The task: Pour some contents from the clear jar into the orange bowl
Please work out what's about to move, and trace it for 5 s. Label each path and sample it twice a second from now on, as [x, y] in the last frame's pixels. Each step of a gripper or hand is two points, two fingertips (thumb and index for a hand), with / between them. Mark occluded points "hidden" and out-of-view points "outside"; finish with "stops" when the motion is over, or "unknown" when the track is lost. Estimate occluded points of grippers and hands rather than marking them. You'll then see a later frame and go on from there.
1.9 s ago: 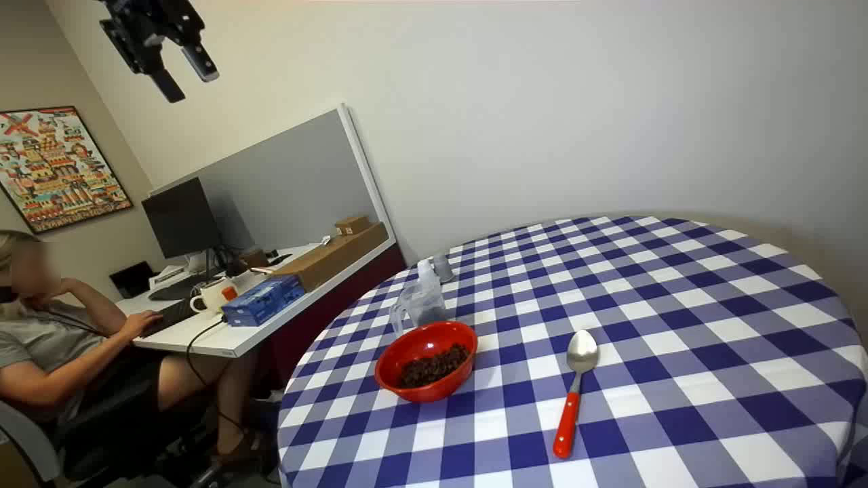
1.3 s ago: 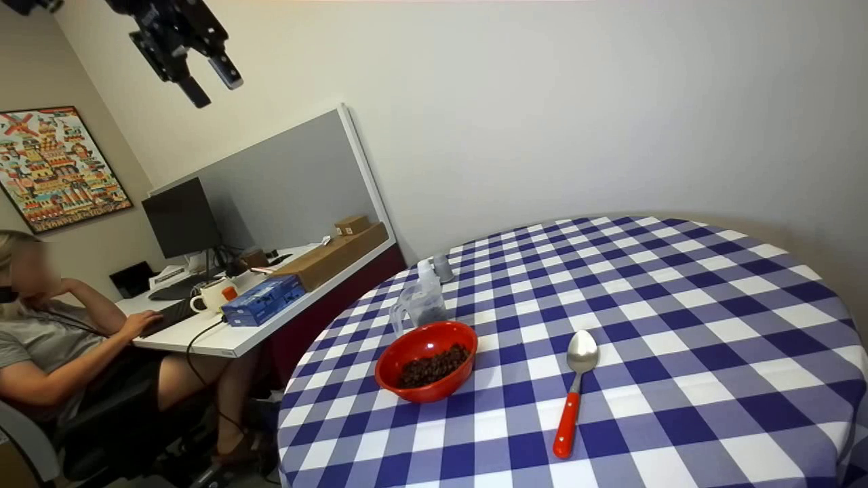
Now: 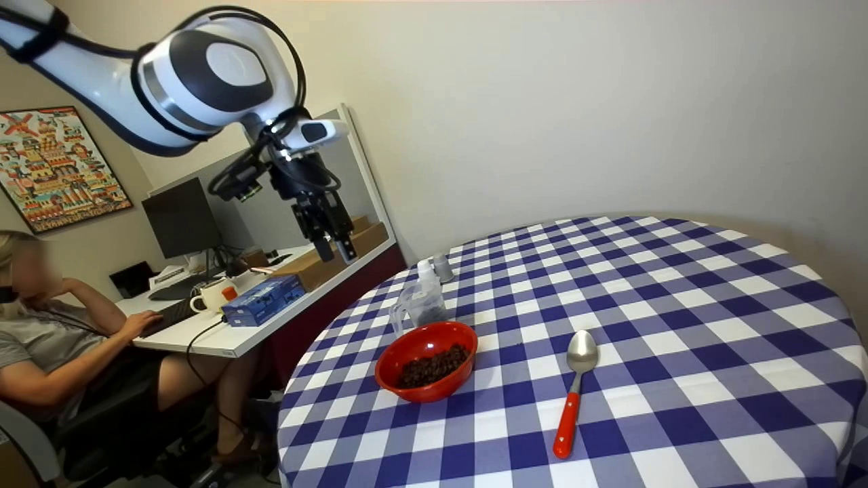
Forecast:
clear plastic measuring jar: [420, 309] [420, 309] [420, 309] [420, 309] [424, 303] [429, 298] [420, 279] [408, 256] [381, 244] [353, 231] [349, 271]
gripper: [353, 261]/[331, 260] [378, 301]/[354, 297] [392, 306]/[367, 301] [404, 306]/[379, 301] [399, 303]/[387, 300] [403, 300]/[396, 299] [400, 289]/[393, 286] [377, 253]/[374, 249] [333, 209]/[332, 204] [312, 204]/[315, 198] [308, 247]/[315, 238]

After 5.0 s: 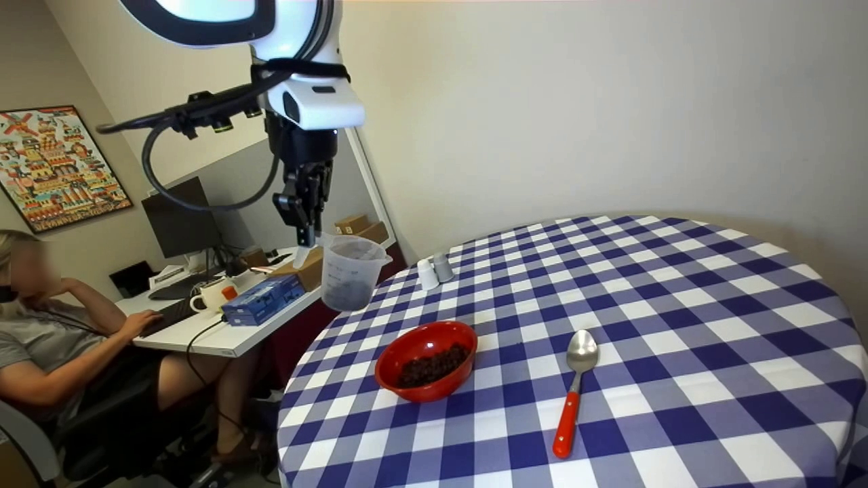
clear plastic measuring jar: [349, 271] [368, 289] [380, 286] [362, 276] [345, 266] [346, 278] [347, 289] [366, 292] [396, 288] [416, 277] [430, 263]
gripper: [308, 247]/[315, 238] [331, 262]/[340, 251] [345, 260]/[354, 249] [327, 254]/[333, 244] [307, 239]/[308, 231] [289, 249]/[285, 244] [300, 268]/[289, 266] [337, 272]/[320, 274] [372, 262]/[353, 270] [404, 232]/[387, 242] [413, 220]/[398, 230]

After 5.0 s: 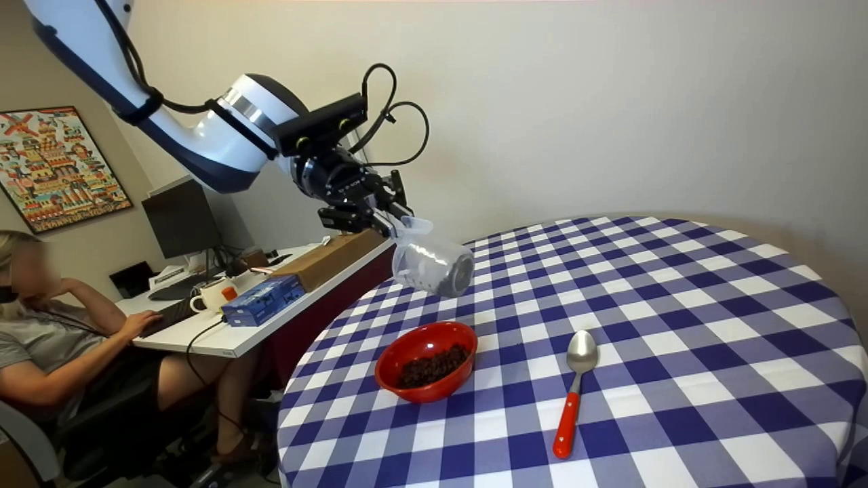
clear plastic measuring jar: [430, 263] [434, 260] [435, 256] [434, 248] [433, 239] [435, 228] [436, 222] [434, 219] [432, 215] [430, 210] [430, 205]
gripper: [413, 220]/[398, 230] [415, 217]/[403, 227] [417, 214]/[406, 223] [411, 208]/[403, 215] [408, 201]/[402, 207] [408, 189]/[404, 194] [406, 185]/[403, 189] [401, 183]/[400, 184] [398, 181]/[398, 181] [394, 176]/[395, 175] [394, 174]/[396, 172]

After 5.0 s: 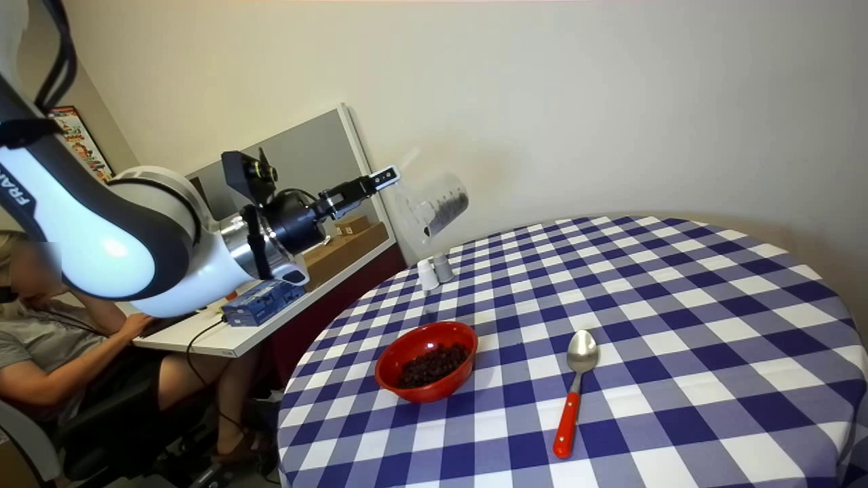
clear plastic measuring jar: [430, 205] [430, 202] [429, 197] [431, 197] [441, 201] [440, 226] [422, 259] [401, 288] [373, 271] [342, 248] [327, 239]
gripper: [394, 174]/[396, 172] [394, 171]/[397, 169] [393, 168]/[395, 166] [395, 167]/[398, 165] [404, 170]/[405, 170] [411, 183]/[409, 188] [394, 219]/[384, 230] [376, 254]/[362, 269] [351, 247]/[336, 258] [314, 213]/[300, 219] [305, 226]/[294, 227]

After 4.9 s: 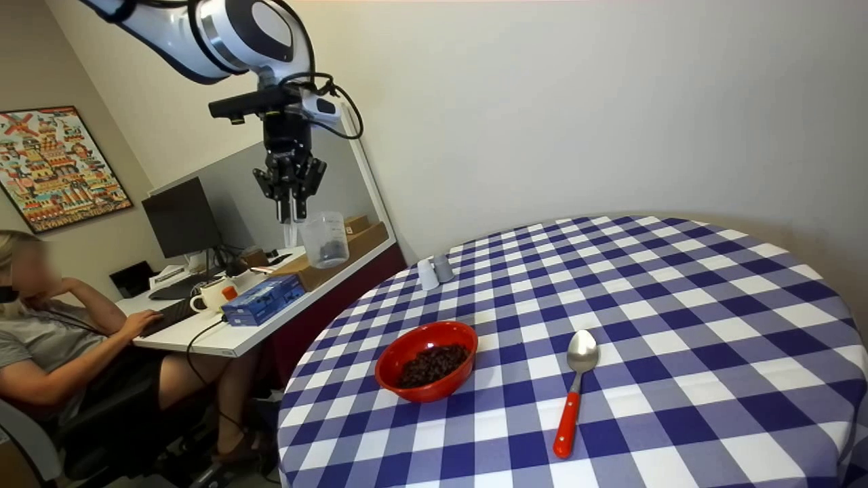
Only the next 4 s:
clear plastic measuring jar: [321, 239] [361, 243] [387, 239] [394, 285] [381, 300] [338, 335] [331, 355] stops
human hand on the left: [41, 297]/[28, 301] [41, 297]/[28, 301] [41, 297]/[28, 301] [41, 297]/[28, 301] [41, 297]/[28, 301] [38, 296]/[30, 302] [47, 287]/[44, 281] stops
gripper: [302, 223]/[290, 224] [337, 240]/[328, 240] [366, 244]/[357, 244] [366, 303]/[356, 303] [350, 314]/[341, 312] [305, 343]/[297, 339] [291, 363]/[285, 359] [304, 366]/[291, 357] [324, 291]/[301, 277]

